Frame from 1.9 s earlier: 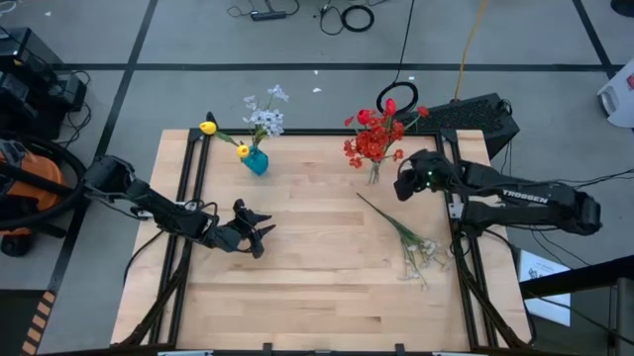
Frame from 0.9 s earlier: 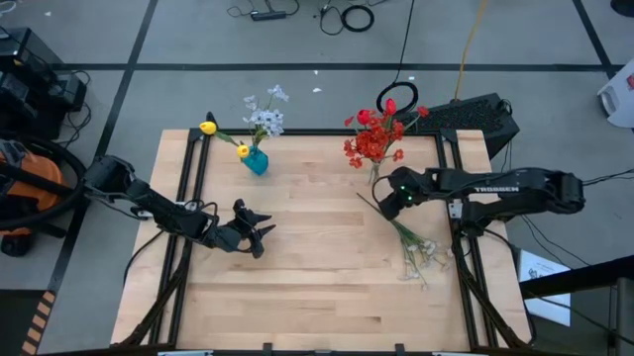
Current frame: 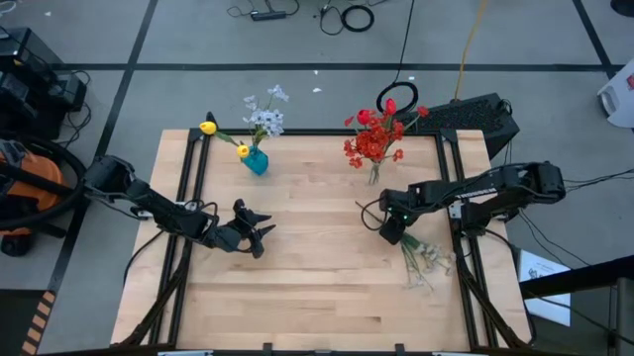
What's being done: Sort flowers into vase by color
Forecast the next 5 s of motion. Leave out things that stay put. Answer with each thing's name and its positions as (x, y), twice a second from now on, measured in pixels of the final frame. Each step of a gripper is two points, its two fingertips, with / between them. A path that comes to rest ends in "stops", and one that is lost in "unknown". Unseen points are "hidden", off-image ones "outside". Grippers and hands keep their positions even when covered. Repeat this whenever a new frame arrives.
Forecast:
white flower bunch: (415, 249) (373, 235) (340, 221) (320, 213) (327, 224) (333, 232) (332, 231) (328, 230) (320, 230) (307, 212) (282, 173)
robot's left gripper: (272, 218)/(276, 226) (272, 218)/(276, 226) (276, 238)/(278, 246) (276, 237)/(277, 245) (276, 228)/(279, 236) (279, 223)/(282, 231) (300, 227)/(303, 236) (308, 240)/(310, 249) (302, 241)/(303, 241) (287, 230)/(287, 231) (273, 195)/(274, 195)
robot's right gripper: (390, 228)/(393, 225) (354, 227)/(354, 227) (312, 232)/(312, 232) (300, 226)/(298, 223) (306, 243)/(302, 234) (326, 232)/(325, 226) (372, 215)/(373, 213) (387, 215)/(389, 214) (381, 213)/(382, 211) (381, 210)/(383, 208) (381, 207)/(383, 205)

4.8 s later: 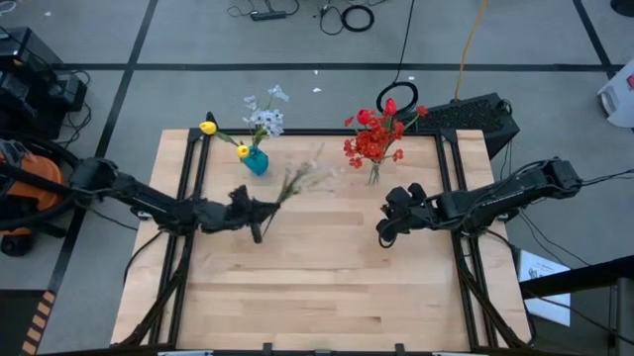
white flower bunch: (295, 185) (263, 154) (259, 115) (263, 107) (265, 109) (263, 115) (263, 121) (262, 126) stops
robot's left gripper: (281, 207)/(281, 208) (262, 176)/(262, 176) (252, 138)/(253, 138) (253, 129)/(253, 129) (258, 131)/(258, 131) (252, 140)/(252, 140) (253, 146)/(255, 147) (253, 147)/(259, 152) (250, 147)/(257, 152) (248, 152)/(256, 157) (267, 184)/(272, 192)

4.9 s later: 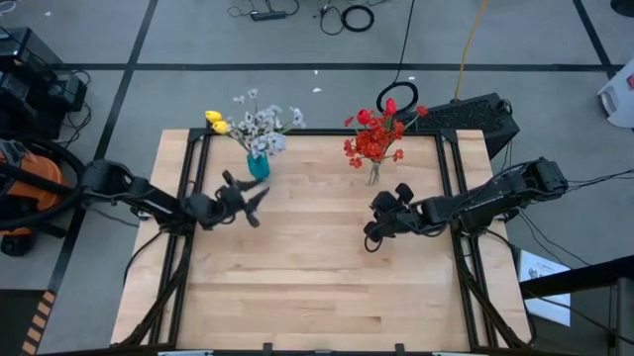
robot's left gripper: (263, 176)/(268, 184) (274, 200)/(274, 200) (264, 210)/(264, 210) (251, 212)/(251, 212) (248, 214)/(248, 214) (248, 207)/(248, 207) stops
robot's right gripper: (370, 206)/(371, 205) (367, 204)/(368, 203) (367, 205)/(368, 204) (367, 204)/(368, 202) (367, 203)/(368, 201) (367, 203)/(368, 201) (364, 208)/(364, 208) (356, 221)/(356, 221) (371, 207)/(371, 207) (386, 196)/(386, 196) (397, 206)/(397, 206)

